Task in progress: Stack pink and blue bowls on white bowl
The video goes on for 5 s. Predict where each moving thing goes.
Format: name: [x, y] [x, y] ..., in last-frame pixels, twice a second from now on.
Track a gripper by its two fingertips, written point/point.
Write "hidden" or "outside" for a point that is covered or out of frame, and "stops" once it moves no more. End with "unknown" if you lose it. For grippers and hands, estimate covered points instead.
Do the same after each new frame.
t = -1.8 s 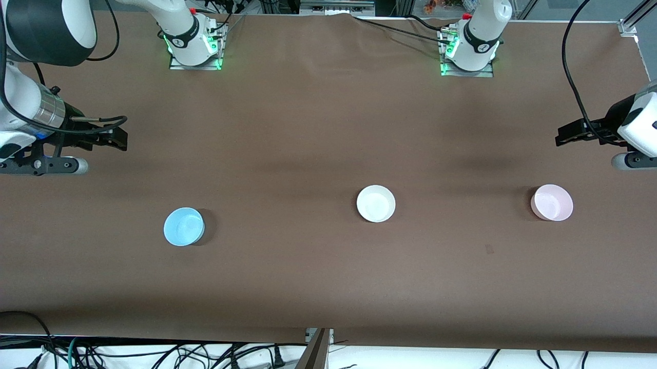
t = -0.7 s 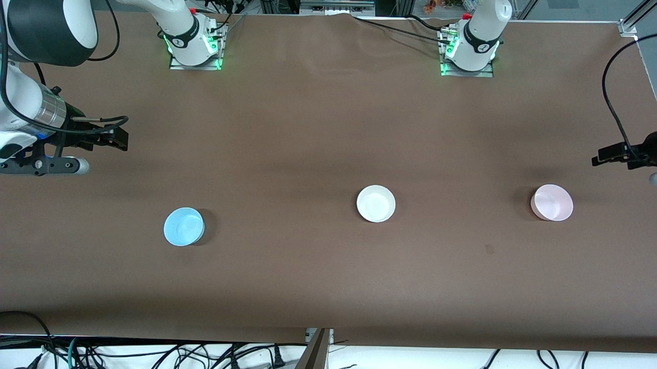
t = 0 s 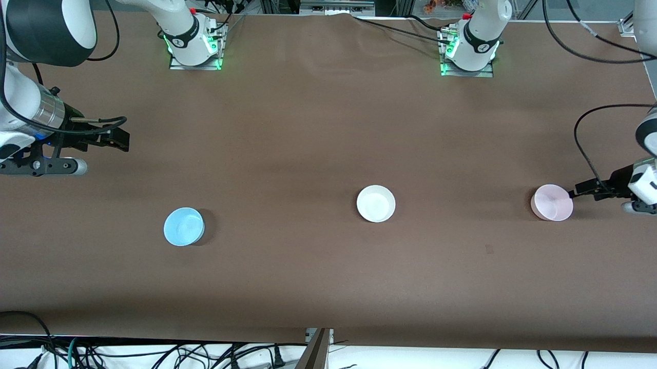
pink bowl: [552, 203] [552, 203] [552, 203] [551, 205] [515, 216] [454, 214] [413, 208] [383, 201] [379, 201] stops
robot's left gripper: [571, 196]/[594, 198] [564, 201]/[585, 202] [563, 202]/[574, 203] [567, 205]/[568, 205] [540, 218]/[541, 218] [467, 215]/[468, 215] [414, 207]/[415, 207] [400, 200]/[401, 200] [394, 200]/[395, 200] stops

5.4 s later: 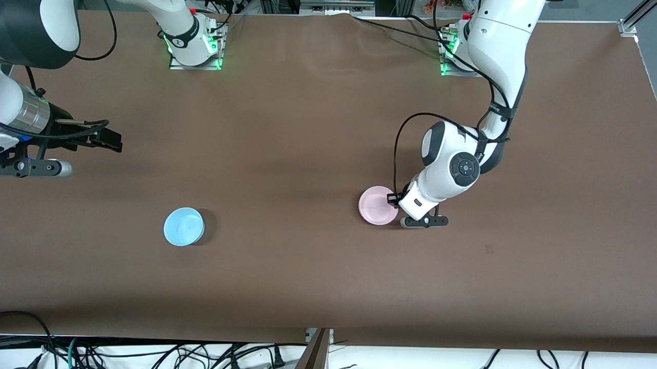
robot's left gripper: [395, 205]/[395, 205] [388, 206]/[403, 206] [432, 213]/[459, 209] [529, 202]/[559, 197] [572, 156]/[610, 151] [567, 138]/[608, 135] [565, 142]/[604, 139] stops
robot's right gripper: [78, 147]/[119, 148] [78, 147]/[119, 148] [78, 147]/[119, 148] [86, 156]/[125, 156] [121, 205]/[155, 206] [140, 224]/[172, 223] [140, 229]/[167, 225] [148, 231]/[174, 228] [153, 230]/[177, 227] [160, 228]/[176, 226] [173, 229]/[174, 229]

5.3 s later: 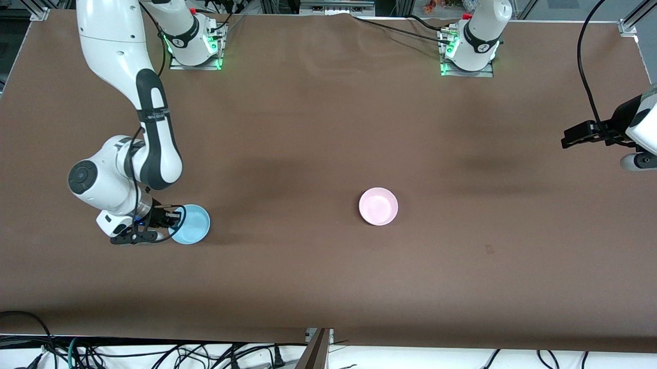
blue bowl: [189, 224] [210, 224] [251, 221] [317, 215] [366, 201] [379, 198] [379, 199] stops
robot's right gripper: [174, 227]/[175, 227] [178, 228]/[179, 228] [233, 220]/[234, 220] [298, 211]/[299, 211] [347, 200]/[349, 200] [359, 199]/[360, 199] [361, 203]/[362, 203] stops

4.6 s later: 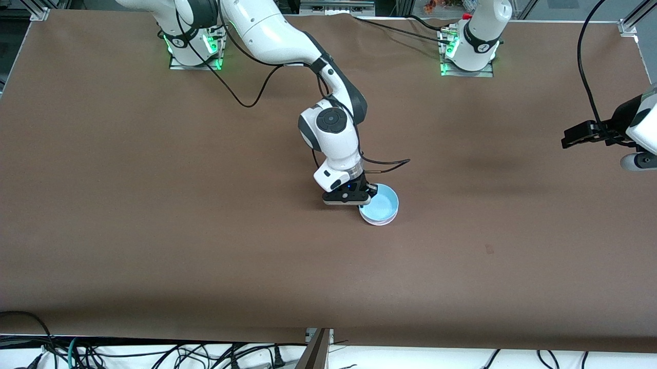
robot's right gripper: [360, 205]/[361, 205] [357, 205]/[365, 205] [355, 208]/[363, 209] [319, 208]/[328, 208] [207, 187]/[217, 186] [126, 149]/[143, 148] [84, 122]/[103, 122] [71, 115]/[91, 116] [61, 124]/[95, 126] [43, 128]/[82, 132] [45, 131]/[84, 135]

